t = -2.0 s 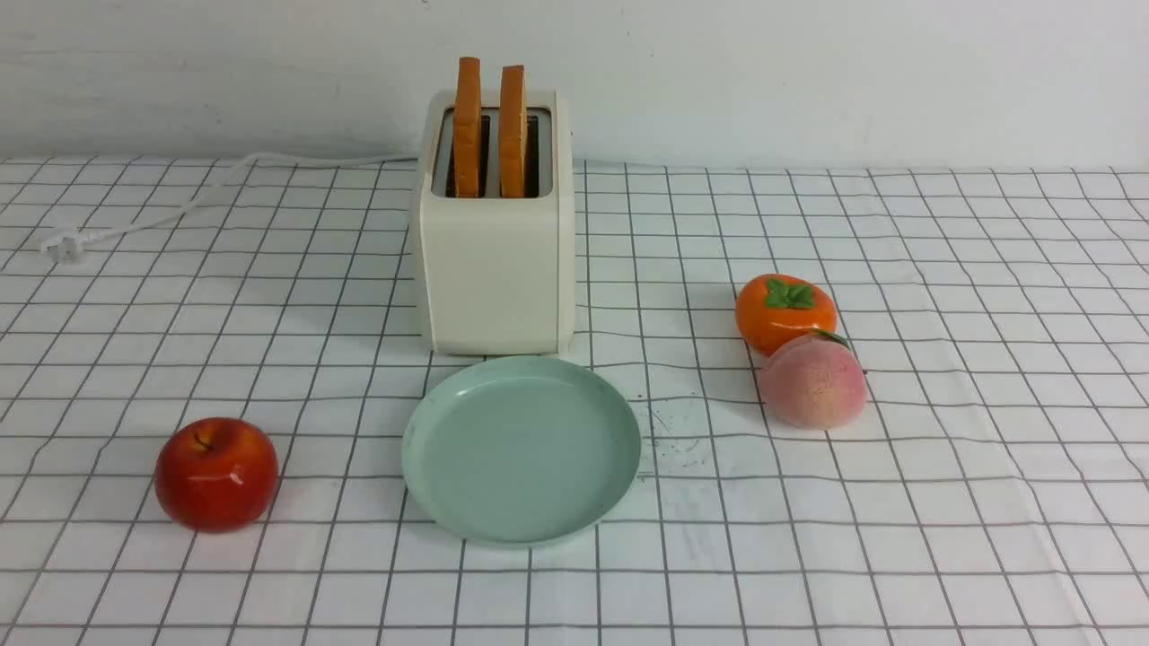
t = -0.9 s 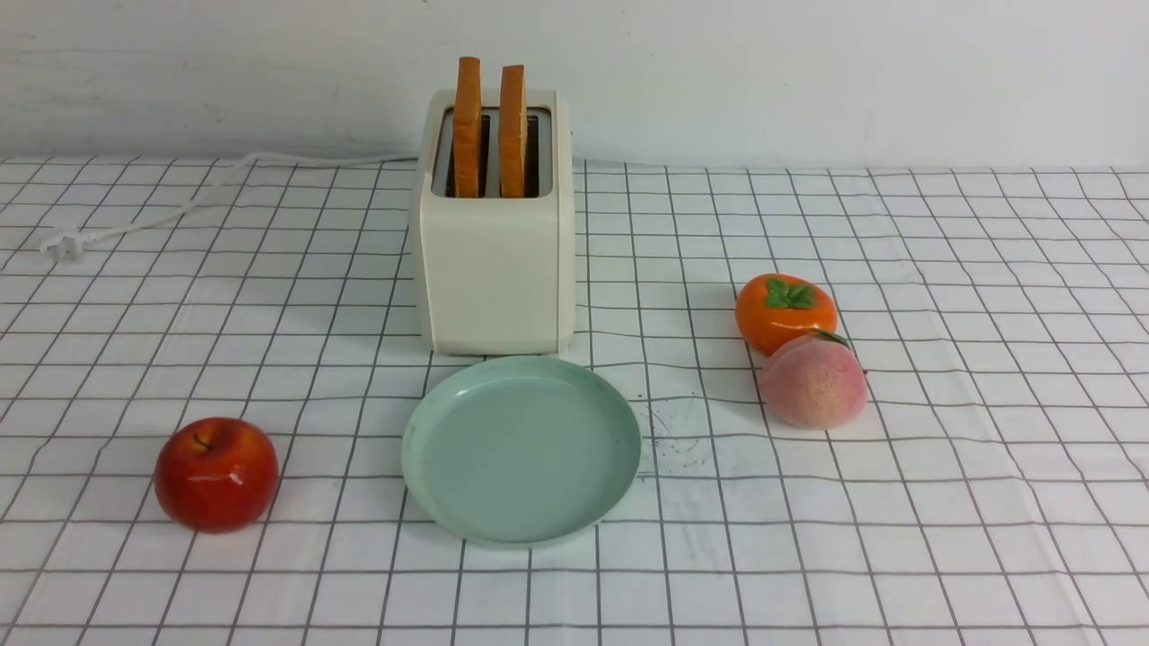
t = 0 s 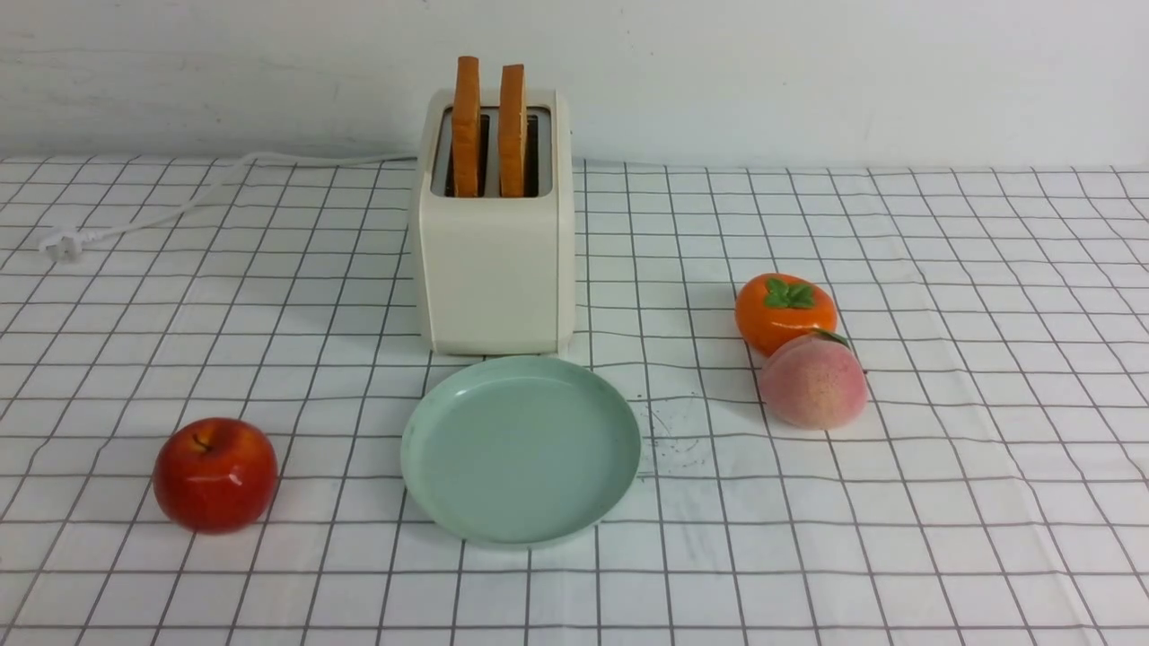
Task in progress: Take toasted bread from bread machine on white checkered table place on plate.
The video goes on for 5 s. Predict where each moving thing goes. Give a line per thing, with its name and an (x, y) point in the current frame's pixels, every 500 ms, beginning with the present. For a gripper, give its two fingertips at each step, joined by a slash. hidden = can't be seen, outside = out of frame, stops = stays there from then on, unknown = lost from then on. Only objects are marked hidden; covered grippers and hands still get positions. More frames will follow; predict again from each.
toasted bread slice: (467, 136) (467, 136) (467, 136) (469, 136) (470, 135) (472, 135) (481, 136) (481, 136) (480, 136) (481, 136) (492, 136)
robot's left gripper: outside (27, 313)/(27, 313) (386, 89)/(386, 89) (446, 85)/(496, 90) (464, 98)/(497, 101) (472, 82)/(472, 82) outside (452, 65)/(504, 68) (453, 114)/(503, 120) (423, 79)/(473, 83) (444, 115)/(492, 121)

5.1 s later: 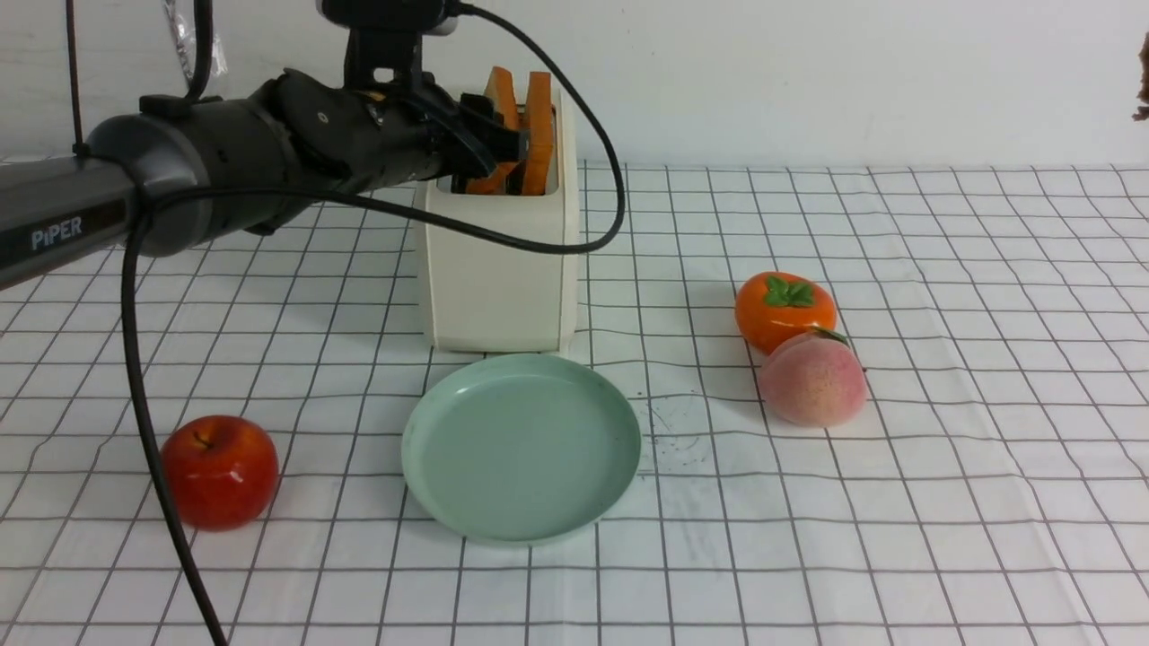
toasted bread slice: (496, 136) (460, 135) (478, 136) (468, 135) (456, 129) (461, 100) (476, 142) (498, 401) (517, 371) (519, 389) (510, 359)
toasted bread slice: (537, 140) (512, 138) stops
robot's left gripper: (450, 124)/(498, 131) (472, 97)/(522, 106) (443, 132)/(490, 141) (449, 152)/(495, 159) (440, 119)/(476, 125) (428, 0)/(445, 2) (407, 131)/(425, 137) (534, 380)/(544, 395) (543, 348)/(552, 363) (539, 378)/(547, 404) (536, 354)/(541, 371)
robot's right gripper: outside outside outside outside outside outside (1144, 100)/(1145, 100) outside outside stops

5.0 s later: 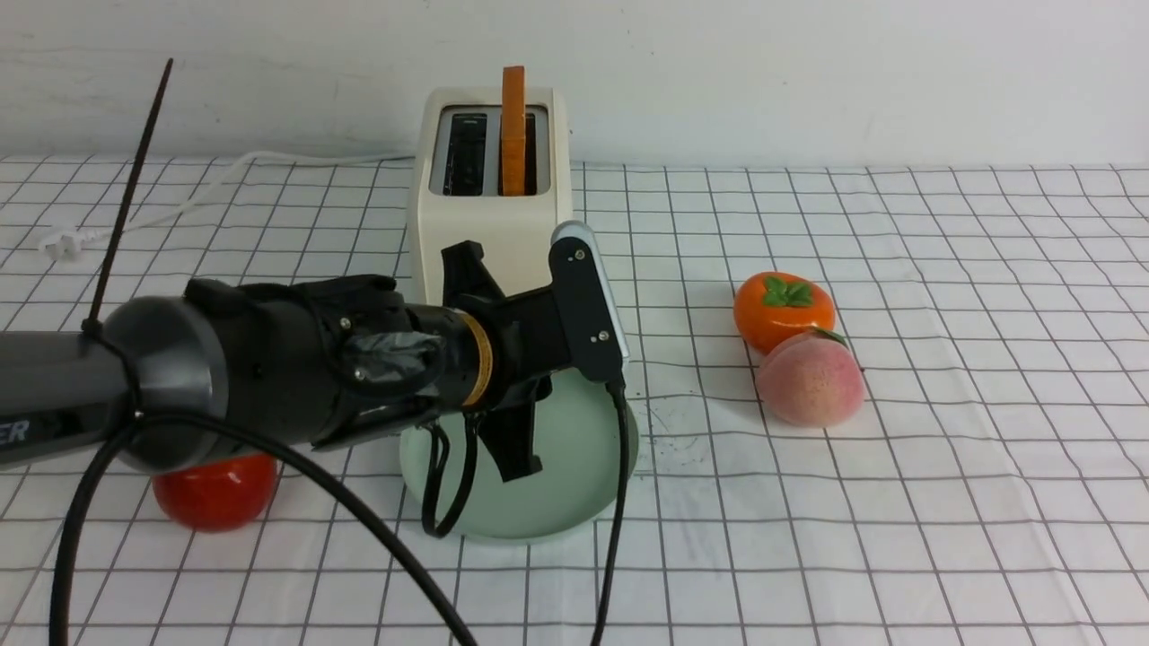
toasted bread slice: (510, 359) (504, 383) (501, 418) (517, 452) stops
toasted bread slice: (513, 138) (513, 138) (513, 138) (513, 138) (513, 138) (513, 138) (513, 138) (513, 138) (513, 138) (513, 138) (511, 91)
robot's left gripper: (536, 354)/(541, 371) (505, 369)/(526, 417) (498, 371)/(541, 452) (499, 323)/(548, 395) (360, 296)/(360, 296) (160, 393)/(160, 393) stops
robot's right gripper: outside outside outside outside (1145, 269)/(1147, 269) (648, 180)/(654, 180) (484, 46)/(543, 54) (492, 79)/(547, 90) (485, 78)/(539, 86) (496, 91)/(518, 94) outside

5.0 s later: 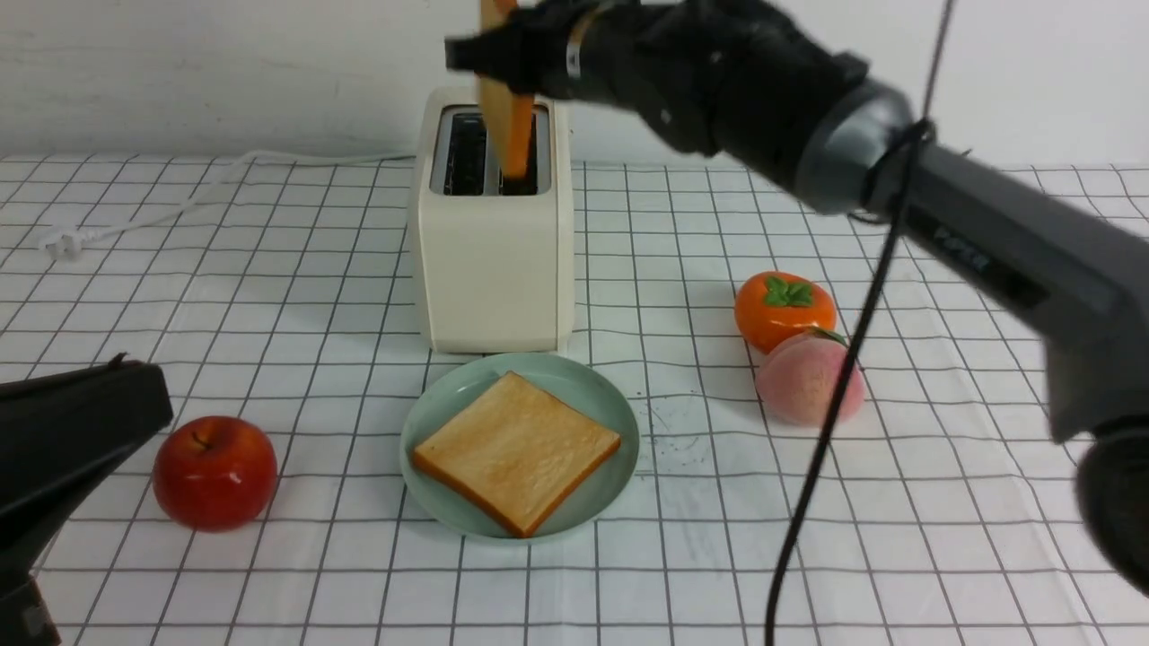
toasted bread slice: (506, 81) (574, 239) (558, 332) (512, 402) (519, 445) (526, 454) stops
robot's left gripper: (157, 385)/(160, 387) (125, 411)/(129, 413) (124, 414)/(128, 416) (121, 420)/(125, 421) (103, 403)/(108, 405) outside outside outside outside outside outside
robot's right gripper: outside outside (526, 231)/(542, 238) (524, 308)/(536, 317) (611, 270)/(665, 294) (998, 381)/(1001, 381) outside outside outside outside outside

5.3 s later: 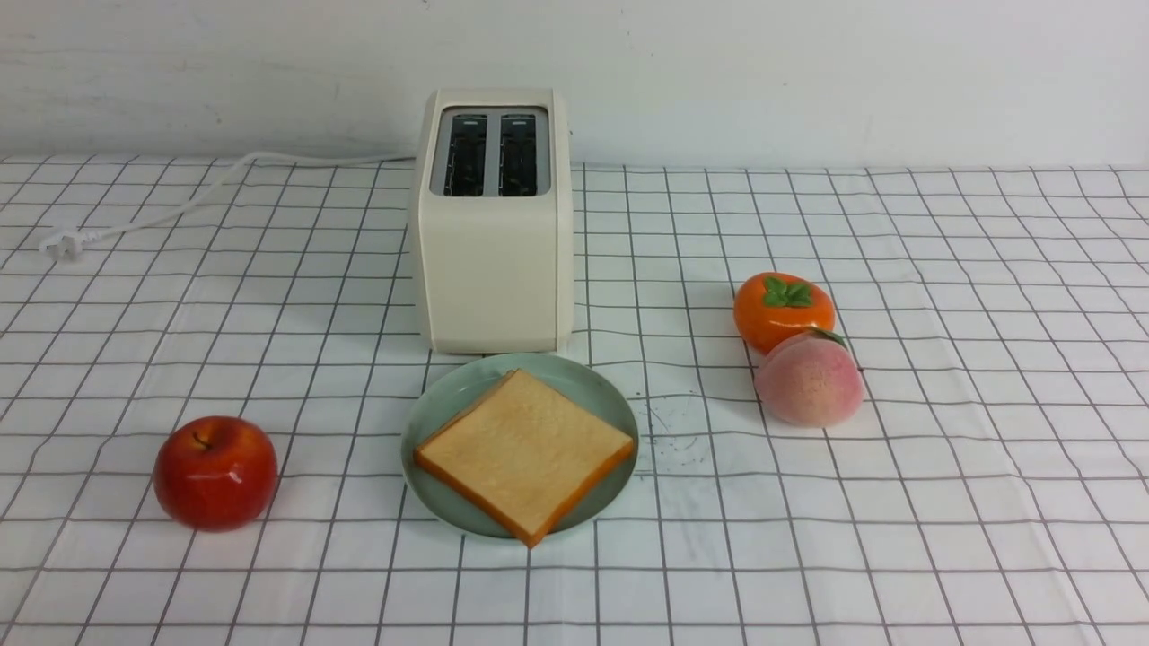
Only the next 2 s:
robot's left gripper: outside outside (34, 620)/(34, 620) outside outside

